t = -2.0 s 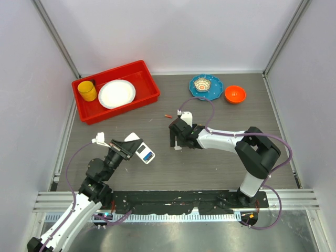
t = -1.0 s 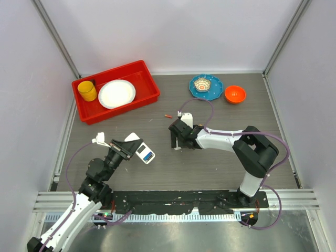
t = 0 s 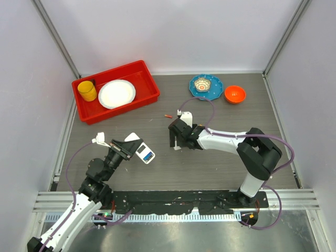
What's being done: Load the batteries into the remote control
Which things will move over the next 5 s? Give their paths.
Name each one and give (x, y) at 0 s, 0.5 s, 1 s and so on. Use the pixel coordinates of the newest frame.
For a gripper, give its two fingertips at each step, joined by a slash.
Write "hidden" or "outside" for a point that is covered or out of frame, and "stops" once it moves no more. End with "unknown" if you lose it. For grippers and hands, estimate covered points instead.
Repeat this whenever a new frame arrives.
white battery cover: (176, 145) (176, 145) (176, 145) (176, 146) (176, 146) (176, 146) (175, 147) (166, 149) hidden hidden (190, 148)
robot's right gripper: (174, 142)/(190, 141) (173, 142)/(189, 141) (174, 145)/(189, 143) (174, 145)/(189, 143) (173, 145)/(188, 143) (172, 146)/(187, 144) (171, 146)/(186, 144) (163, 148)/(176, 144) (165, 143)/(165, 143) (173, 143)/(173, 143) (193, 141)/(193, 141)

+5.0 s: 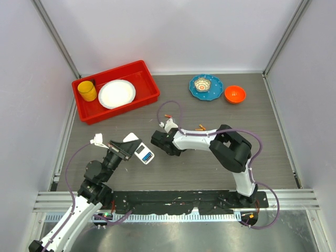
white battery cover: (190, 148) (192, 149) (192, 149) (191, 148) (185, 147) (179, 145) (174, 143) (173, 143) (172, 143) hidden hidden
robot's right gripper: (193, 141)/(193, 141) (184, 148)/(190, 143) (200, 141)/(202, 140) (196, 149)/(196, 149) (182, 148)/(182, 148) (175, 145)/(190, 142) (171, 149)/(183, 141) (170, 148)/(179, 140) (170, 149)/(179, 140) (170, 149)/(178, 140) (171, 149)/(177, 142)

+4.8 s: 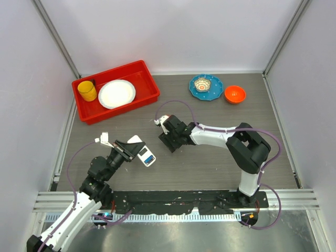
white remote control: (142, 151) (145, 149) (149, 146) (153, 140) stops
robot's left gripper: (143, 143)/(144, 142) (144, 142)/(145, 141) (149, 139)/(151, 137) (155, 133)/(156, 132) stops
robot's right gripper: (170, 149)/(178, 141) (172, 148)/(179, 143) (175, 142)/(184, 138) (167, 149)/(175, 143) (161, 152)/(169, 146) (162, 154)/(170, 147) (160, 152)/(168, 146) stops

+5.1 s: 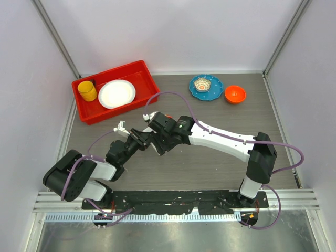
white remote control: (154, 141) (155, 141) (155, 141) (156, 141) (156, 141) (157, 141) (160, 140) (164, 138) stops
robot's left gripper: (157, 134)/(158, 132) (158, 134)/(158, 133) (158, 134)/(159, 133) (158, 134)/(159, 133) (159, 134)/(159, 133) (159, 134)/(160, 133) (160, 131)/(161, 130) (168, 131)/(168, 130) stops
robot's right gripper: (160, 151)/(168, 145) (160, 151)/(169, 145) (161, 151)/(169, 146) (161, 151)/(170, 146) (160, 151)/(172, 144) (158, 150)/(172, 141) (169, 132)/(184, 129) (173, 133)/(181, 133) (170, 142)/(177, 141) (169, 146)/(174, 146) (168, 146)/(172, 147)

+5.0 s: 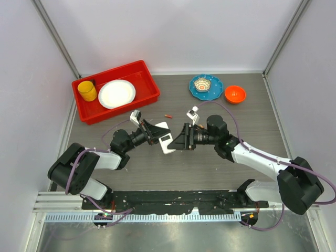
robot's right gripper: (168, 147)/(171, 148) (167, 149)/(169, 150) (167, 150)/(169, 150) (168, 148)/(170, 149) (168, 146)/(169, 147) (165, 142)/(166, 143) (165, 138)/(166, 139) (166, 139)/(167, 140) (166, 142)/(168, 143) stops

